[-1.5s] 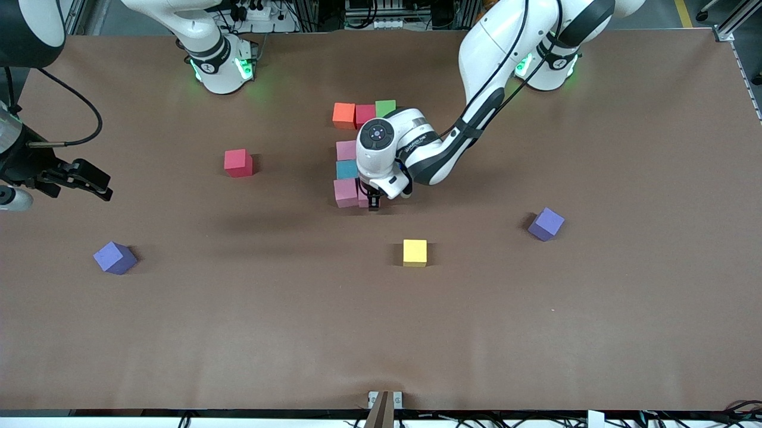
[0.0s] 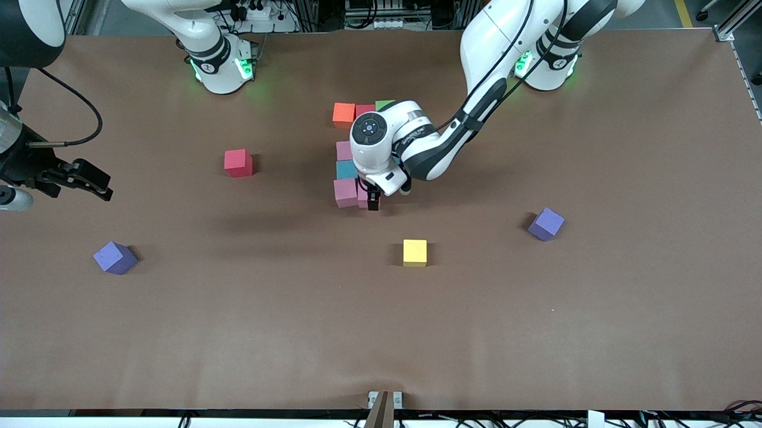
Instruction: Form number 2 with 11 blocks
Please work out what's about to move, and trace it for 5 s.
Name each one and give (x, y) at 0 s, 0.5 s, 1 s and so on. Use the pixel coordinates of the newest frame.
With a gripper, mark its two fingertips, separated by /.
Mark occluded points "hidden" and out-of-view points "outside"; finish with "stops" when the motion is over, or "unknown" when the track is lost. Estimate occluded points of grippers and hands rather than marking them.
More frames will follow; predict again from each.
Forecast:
robot's left gripper: (375, 205)/(375, 176) (377, 205)/(378, 176) (389, 216)/(389, 186) (420, 247)/(418, 216) (420, 261)/(420, 229) (417, 260)/(419, 229) (417, 261)/(419, 230) (416, 263)/(418, 232) (425, 268)/(426, 237) stops
robot's right gripper: (61, 193)/(109, 197) (61, 193)/(109, 197) (61, 194)/(109, 197) (57, 195)/(105, 199) (15, 177)/(63, 185) (13, 165)/(62, 172) stops

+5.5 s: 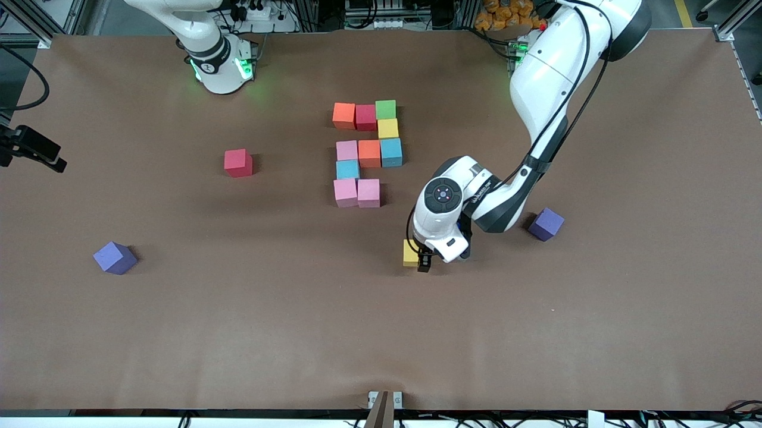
yellow block: (414, 252) (413, 248) (408, 237) (407, 216) (404, 200) (399, 193) stops
robot's left gripper: (422, 265)/(423, 237) (421, 261)/(422, 242) (415, 246)/(417, 229) (415, 224)/(418, 207) (410, 208)/(411, 192) (405, 201)/(407, 185) (403, 200)/(405, 184) (399, 200)/(401, 184) (399, 201)/(401, 185) (399, 203)/(401, 186) (399, 209)/(402, 181)

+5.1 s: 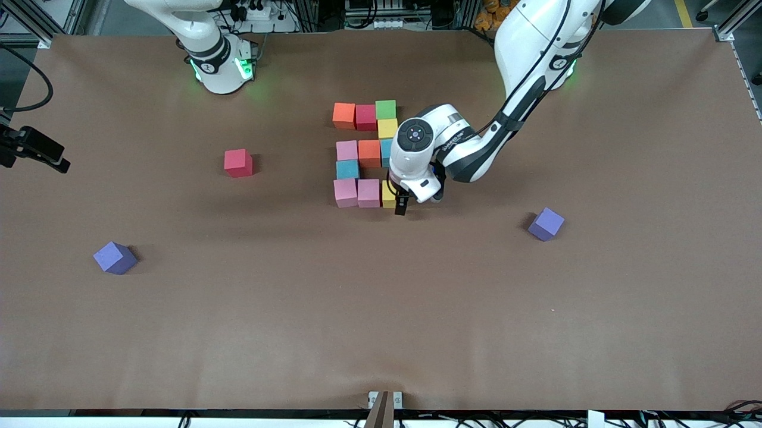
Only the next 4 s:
robot's left gripper: (399, 209)/(402, 181) (404, 206)/(408, 176) (424, 225)/(433, 194) (471, 258)/(486, 225) (502, 257)/(524, 227) (529, 222)/(565, 202) (578, 180)/(623, 170) (610, 153)/(659, 148) (615, 145)/(666, 144)

